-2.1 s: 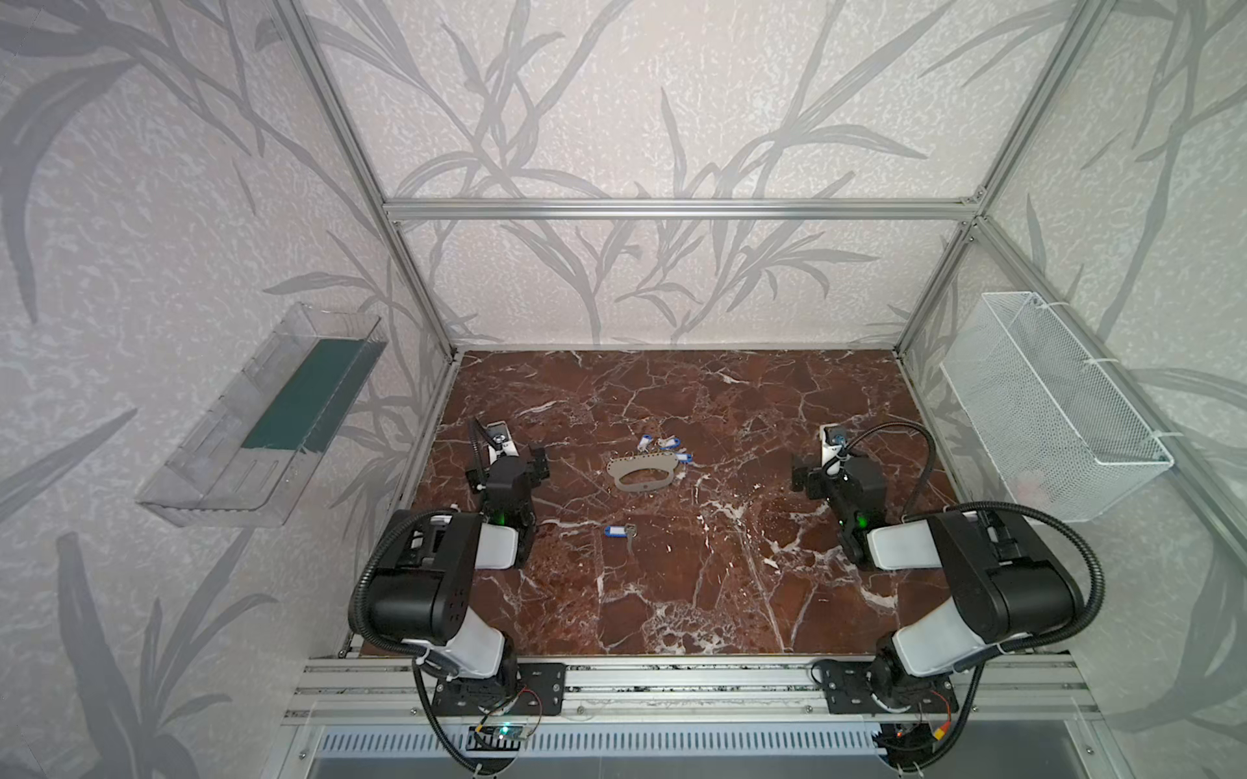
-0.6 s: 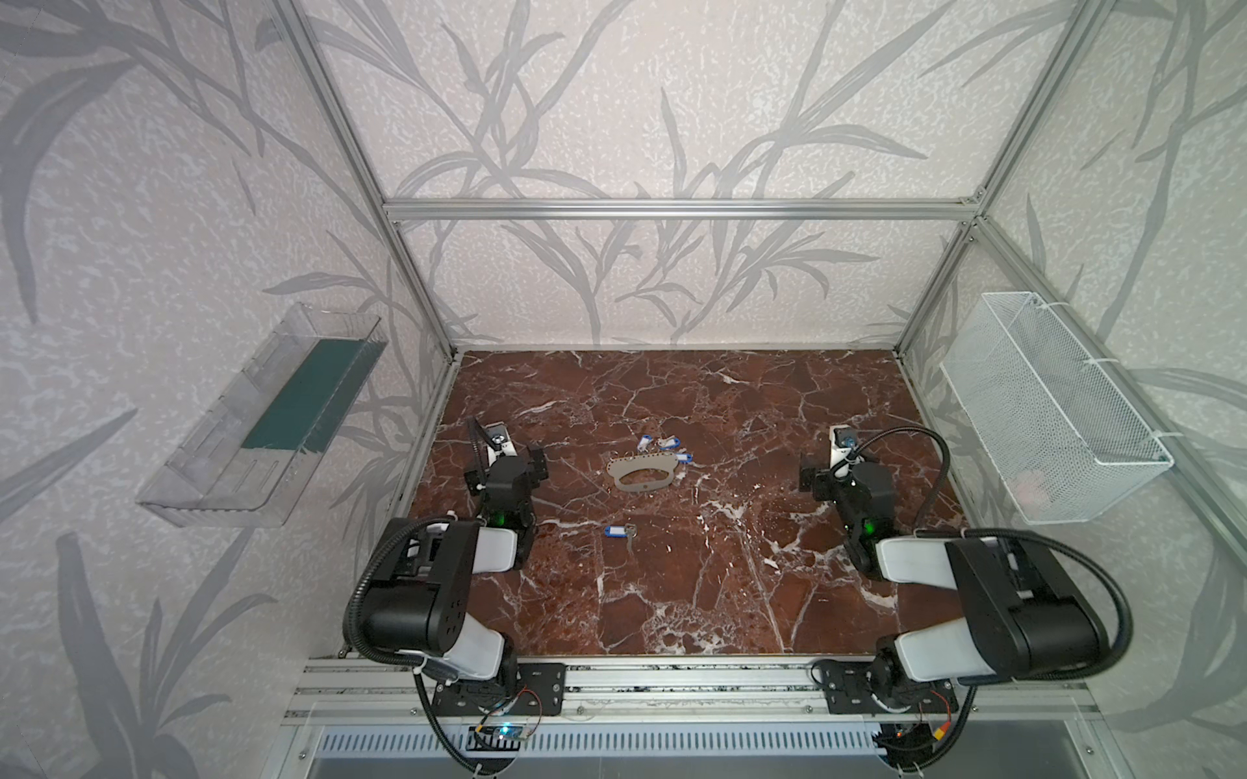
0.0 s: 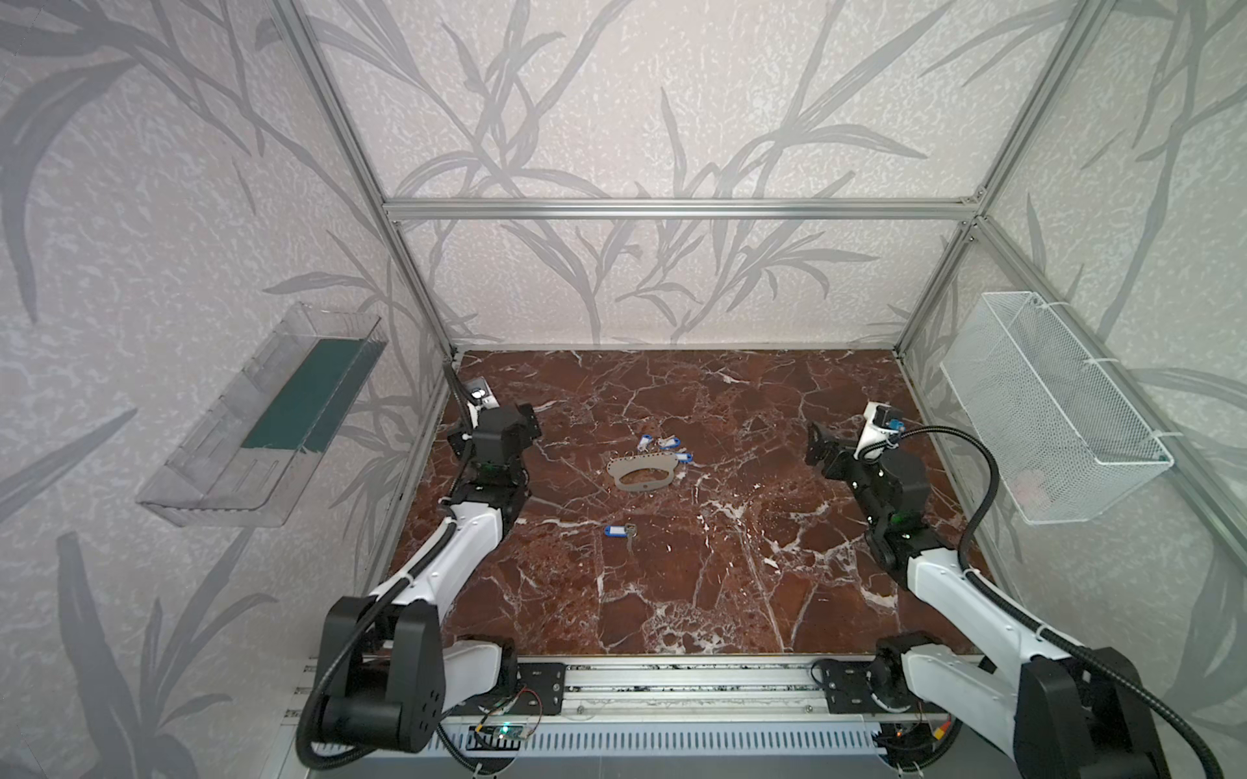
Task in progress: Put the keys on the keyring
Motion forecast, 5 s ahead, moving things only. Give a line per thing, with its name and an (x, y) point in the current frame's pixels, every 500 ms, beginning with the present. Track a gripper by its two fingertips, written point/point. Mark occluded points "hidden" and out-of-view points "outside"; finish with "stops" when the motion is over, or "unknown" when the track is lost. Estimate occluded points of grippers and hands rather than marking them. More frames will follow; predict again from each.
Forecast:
metal keyring plate with blue key tags: (647, 467) (647, 467) (647, 467) (647, 467) (647, 467) (647, 467) (647, 467) (647, 467) (647, 467) (660, 481) (681, 511)
left gripper: (468, 419)/(534, 411) (510, 433)/(548, 446) (557, 466)/(579, 490) (581, 488)/(601, 511) (592, 504)/(614, 516) (603, 521)/(627, 522) (615, 526)/(641, 518) (631, 488)/(656, 481) (627, 483)/(653, 479) (650, 496)/(673, 490) (669, 516)/(689, 508)
right gripper: (811, 428)/(857, 436) (775, 430)/(808, 445) (737, 452)/(757, 472) (722, 468)/(740, 492) (717, 474)/(735, 498) (713, 479)/(730, 504) stops

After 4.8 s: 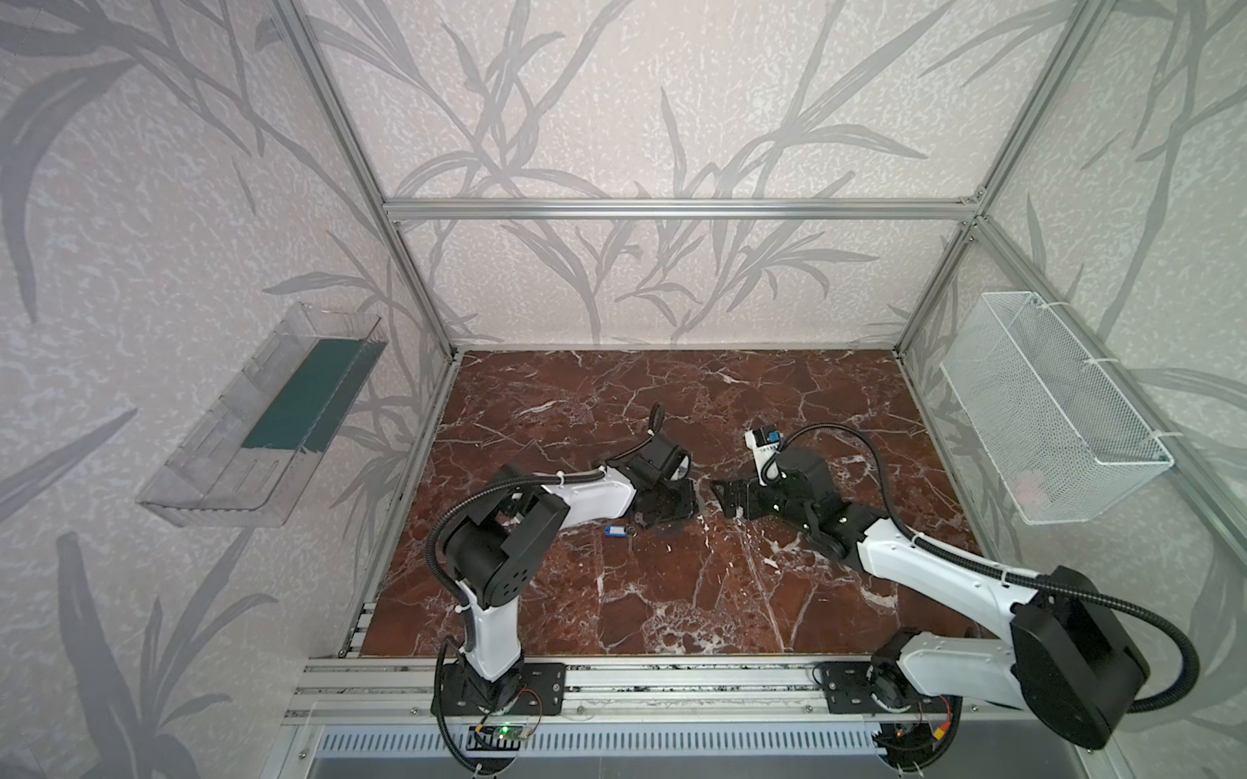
metal keyring plate with blue key tags: (678, 501) (686, 526) (686, 526) (687, 526) (686, 525) (683, 523) (666, 490) (650, 474) (660, 478) (682, 480) (694, 482)
left gripper: (674, 518)/(694, 510) (662, 514)/(682, 504) (645, 524)/(664, 516) (649, 528)/(667, 520) (652, 528)/(668, 521) (654, 525)/(667, 519) (653, 496)/(662, 492) (645, 472)/(651, 471) (655, 464)/(660, 466) (678, 455)/(681, 460) (688, 455)/(689, 461)
right gripper: (709, 483)/(725, 510) (713, 481)/(727, 508) (713, 481)/(727, 508) (713, 481)/(727, 508) (713, 481)/(727, 508) (713, 481)/(727, 508) (715, 482)/(729, 509) (716, 484)/(731, 510) (708, 481)/(716, 504) (697, 474)/(692, 494) (693, 471)/(685, 484)

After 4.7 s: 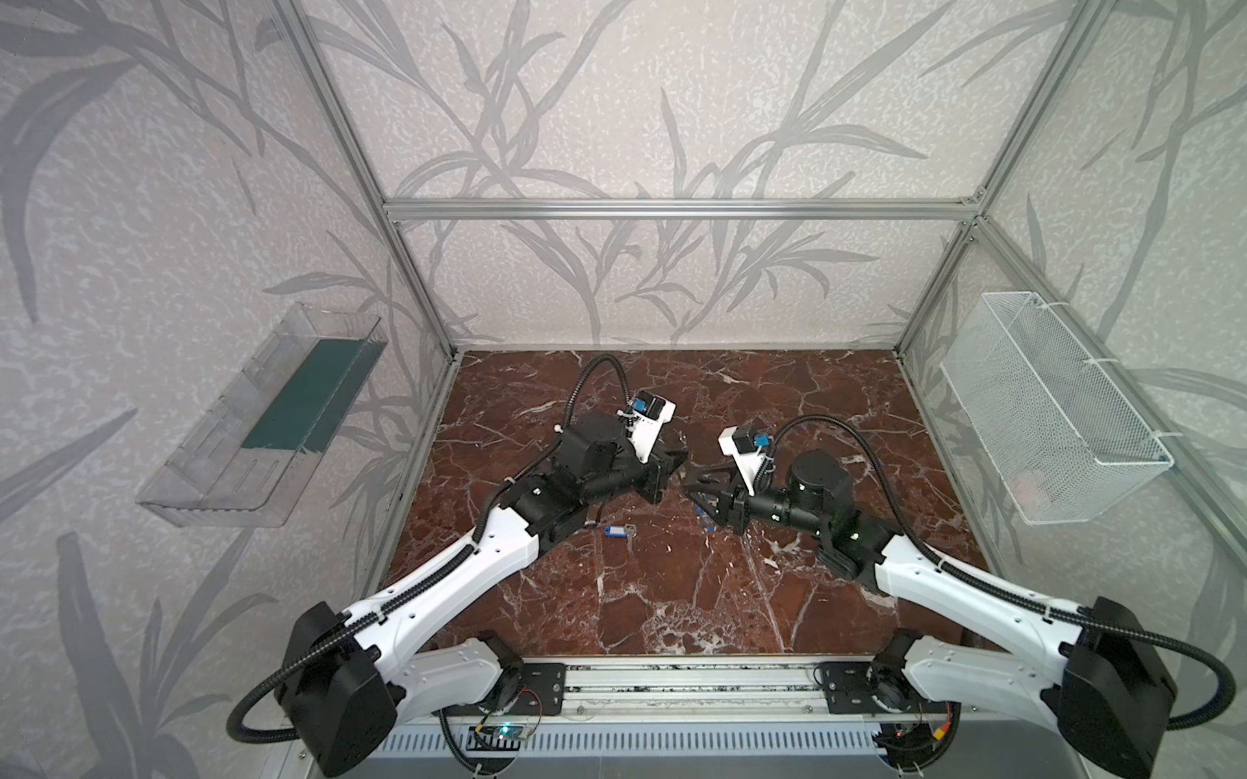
left gripper: (686, 452)/(688, 458) (690, 458)/(690, 464) (691, 461)/(691, 467) (691, 460)/(691, 465) (695, 460)/(695, 465) (698, 460)/(698, 466) (694, 458)/(694, 464) (692, 467)/(694, 473) (696, 473)/(697, 479) (694, 475)/(696, 481) (702, 481)/(704, 487)

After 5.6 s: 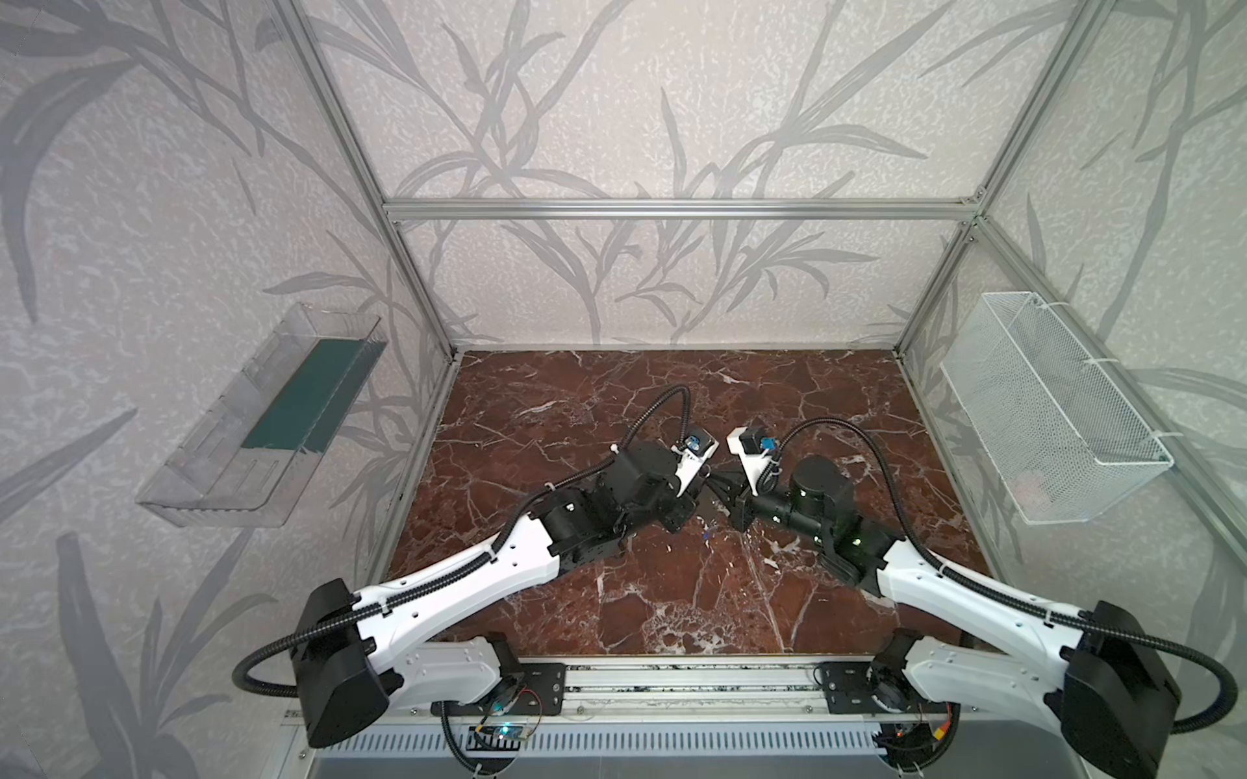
left gripper: (705, 481)/(707, 487) (709, 485)/(711, 491) (707, 484)/(709, 490) (705, 483)/(707, 489) (701, 478)/(703, 484) (690, 465)/(692, 471) (697, 453)/(698, 459) (704, 456)/(704, 462) stops
right gripper: (703, 471)/(703, 477) (703, 471)/(703, 477) (702, 471)/(702, 477) (701, 471)/(701, 477) (704, 470)/(703, 477) (715, 467)/(711, 477) (718, 464)/(716, 471) (714, 449)/(713, 457) stops

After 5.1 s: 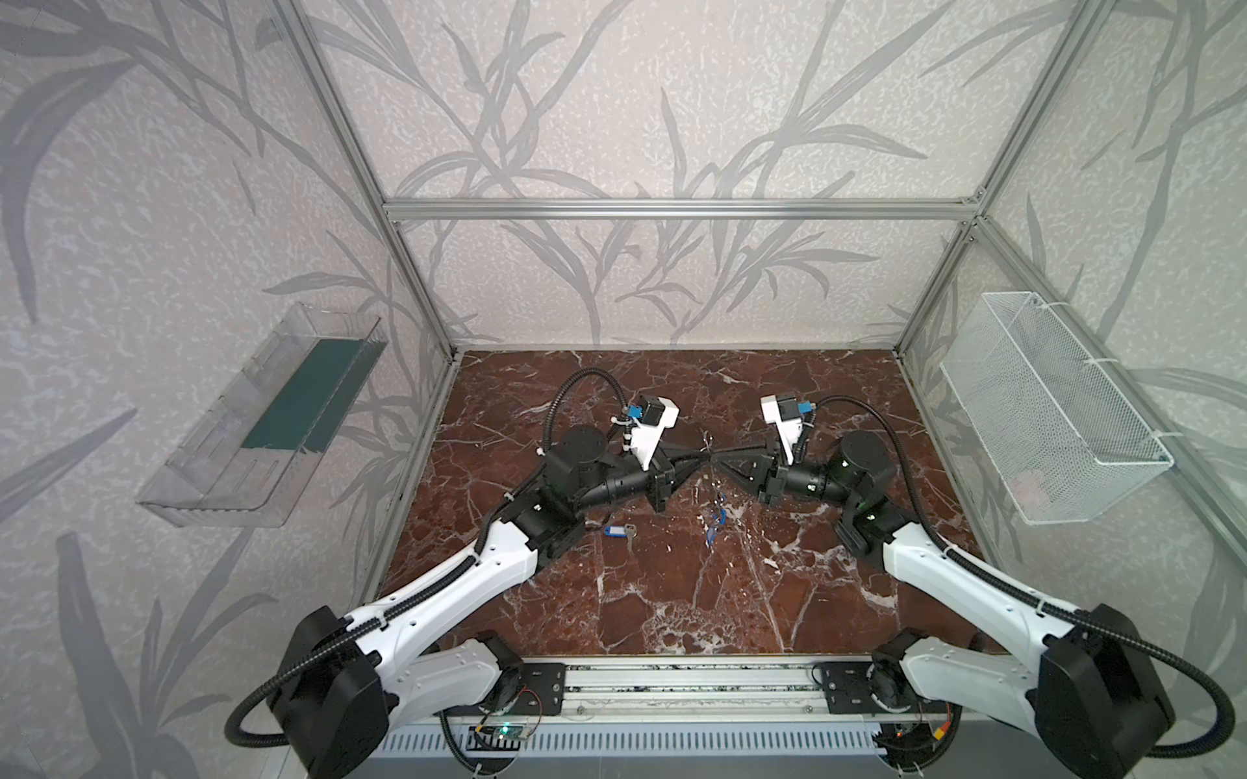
right gripper: (711, 450)/(711, 458) (711, 451)/(711, 457) (712, 453)/(712, 460) (713, 452)/(713, 459) (714, 451)/(714, 459) (715, 450)/(715, 458) (714, 451)/(714, 458) (715, 455)/(715, 462) (718, 456)/(716, 466) (713, 470)/(710, 484) (710, 477)/(707, 489)

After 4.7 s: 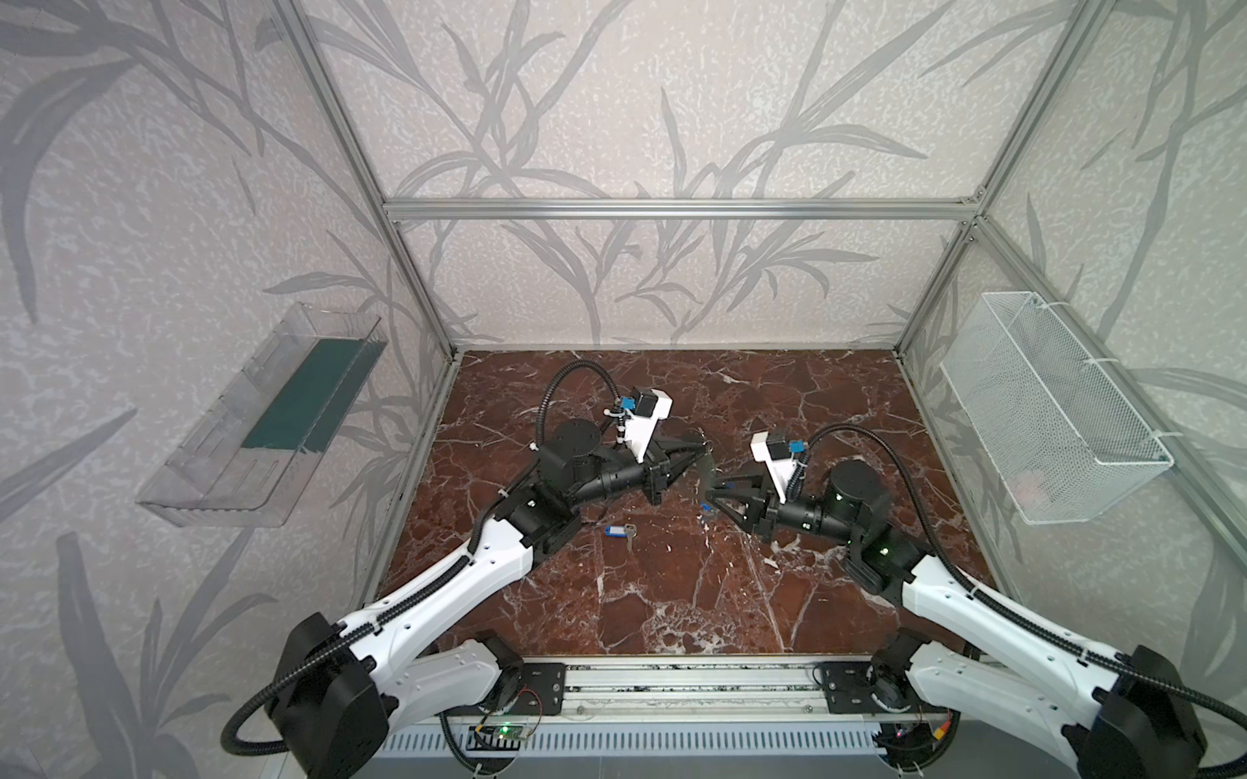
right gripper: (709, 479)/(705, 495) (711, 475)/(707, 485) (713, 474)/(709, 482) (712, 472)/(708, 479) (711, 470)/(707, 477) (709, 468)/(706, 474) (708, 467)/(704, 473) (704, 469)/(700, 476) (741, 449)/(738, 459) (728, 440)/(728, 448) (723, 440)/(723, 448)

